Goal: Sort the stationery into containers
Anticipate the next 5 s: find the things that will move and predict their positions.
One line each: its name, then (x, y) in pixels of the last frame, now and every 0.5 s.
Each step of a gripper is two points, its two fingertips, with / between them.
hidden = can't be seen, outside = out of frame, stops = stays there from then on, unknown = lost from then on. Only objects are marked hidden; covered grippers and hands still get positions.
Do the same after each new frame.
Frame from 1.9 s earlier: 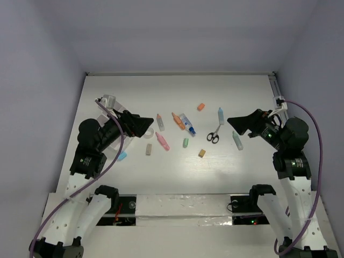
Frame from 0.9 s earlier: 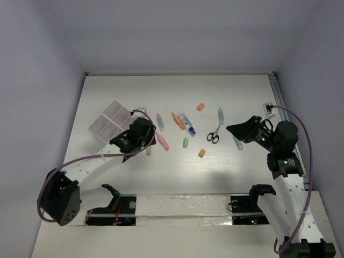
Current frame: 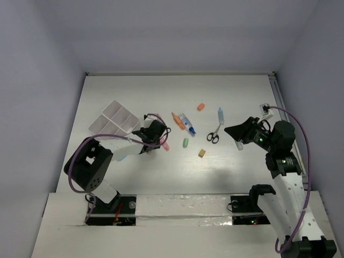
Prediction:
robot's left gripper: (149, 143)/(154, 143) (146, 146)/(155, 146) (149, 148)/(153, 147) (152, 138)/(155, 137) (119, 97)/(122, 97) (109, 104)/(112, 103) (110, 105)/(113, 105) (108, 105)/(114, 105) (157, 108)/(165, 109) (195, 144)/(205, 148) (203, 147)/(212, 151)
robot's right gripper: (225, 128)/(228, 128) (225, 129)/(228, 129) (226, 130)/(229, 129) (225, 130)/(229, 130) (225, 131)/(229, 130) (225, 131)/(229, 131) (225, 131)/(229, 131) (225, 131)/(229, 131) (226, 131)/(230, 131) (236, 122)/(241, 122) (236, 123)/(241, 124)

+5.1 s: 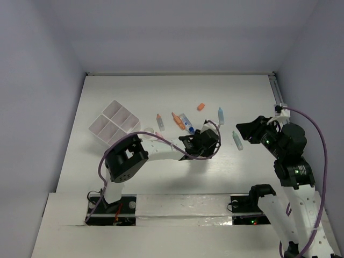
robot's left gripper: (202, 147)/(211, 151) (201, 151)/(207, 154) (193, 139)/(196, 140) (118, 106)/(122, 105) (109, 110)/(112, 109) (109, 108)/(114, 107) (109, 106)/(117, 105) (129, 107)/(141, 106) (129, 118)/(141, 119) (131, 121)/(143, 122) (133, 122)/(144, 123)
robot's right gripper: (236, 124)/(241, 124) (237, 124)/(242, 124) (235, 125)/(240, 126) (227, 131)/(231, 131) (225, 132)/(229, 132) (224, 132)/(228, 133) (224, 134)/(225, 134) (209, 141)/(214, 141) (207, 133)/(211, 133) (208, 138)/(211, 138) (207, 138)/(207, 138)

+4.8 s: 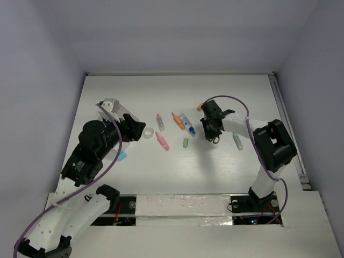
black-handled scissors: (215, 135) (214, 124) (198, 110) (189, 103) (187, 104) (185, 104) (168, 105) (151, 106) hidden hidden hidden
robot's left gripper: (133, 122)/(144, 123) (135, 122)/(146, 124) (159, 125)/(166, 126) (177, 121)/(185, 123) (177, 113)/(186, 115) (181, 109)/(189, 111) (183, 110)/(184, 110) (153, 110)/(155, 110) (110, 122)/(111, 122) (104, 124)/(105, 124) (102, 125)/(104, 124)
robot's right gripper: (207, 138)/(209, 138) (206, 127)/(206, 127) (190, 105)/(190, 105) (186, 101)/(186, 101) (185, 101)/(185, 101) (183, 103)/(183, 103) (183, 102)/(182, 103) (194, 105)/(196, 109) (196, 130)/(204, 132) (197, 133)/(206, 135) (196, 133)/(205, 134)

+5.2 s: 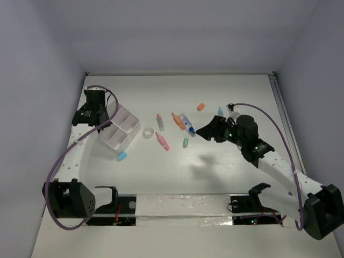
clear tape roll: (148, 133) (148, 133) (148, 133) (148, 133) (148, 133) (148, 132) (148, 131) (144, 120) hidden hidden hidden
robot's left gripper: (100, 125)/(104, 124) (96, 121)/(104, 119) (110, 121)/(123, 119) (124, 125)/(135, 126) (123, 113)/(136, 118) (124, 110)/(138, 115) (125, 109)/(139, 115) (124, 108)/(138, 113) (119, 101)/(137, 108) (117, 101)/(137, 108) (116, 102)/(137, 109)
robot's right gripper: (196, 131)/(205, 132) (195, 130)/(203, 130) (176, 137)/(181, 136) (169, 127)/(176, 125) (156, 127)/(158, 126) (152, 128)/(155, 126) (152, 129)/(152, 129) (147, 120)/(147, 120) (113, 127)/(113, 127) (111, 124)/(111, 124) (108, 127)/(113, 125)

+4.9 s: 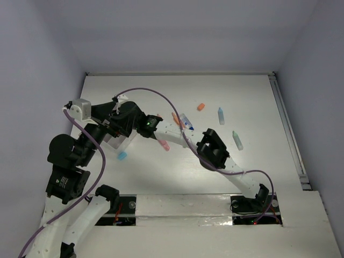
clear glue bottle with blue cap: (187, 124) (187, 124) (187, 124) (187, 124) (189, 122) (190, 120) (165, 121) (131, 143) (131, 146) (130, 145) (127, 144)
robot's left gripper: (116, 101)/(137, 109) (117, 106)/(138, 113) (126, 119)/(145, 126) (128, 126)/(146, 132) (128, 126)/(146, 131) (127, 126)/(145, 131) (124, 125)/(142, 130) (114, 117)/(134, 122) (114, 118)/(134, 123) (115, 119)/(135, 124) (116, 119)/(136, 125)
robot's right gripper: (109, 127)/(113, 125) (121, 125)/(126, 123) (182, 117)/(197, 115) (189, 128)/(200, 126) (190, 130)/(197, 128) (193, 128)/(196, 127) (176, 123)/(179, 121) (137, 152)/(139, 150) (133, 154)/(135, 152) (132, 154)/(134, 153) (129, 150)/(132, 149)

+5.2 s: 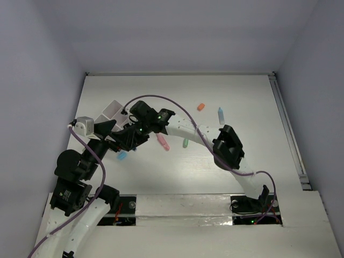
clear glue bottle with blue cap: (126, 142) (127, 149) (139, 164) (166, 168) (182, 167) (189, 165) (164, 139) (157, 131) stops
robot's left gripper: (117, 120)/(136, 125) (117, 120)/(136, 125) (116, 120)/(135, 125) (115, 119)/(134, 124) (116, 119)/(135, 125) (129, 126)/(143, 131) (144, 135)/(152, 139) (147, 133)/(155, 137) (152, 132)/(158, 135) (153, 131)/(160, 134) (143, 125)/(155, 132)
robot's right gripper: (128, 149)/(131, 148) (131, 153)/(134, 151) (127, 150)/(132, 148) (147, 159)/(156, 153) (182, 163)/(196, 158) (193, 164)/(198, 164) (158, 134)/(162, 135) (152, 127)/(154, 129) (150, 127)/(152, 129) stops

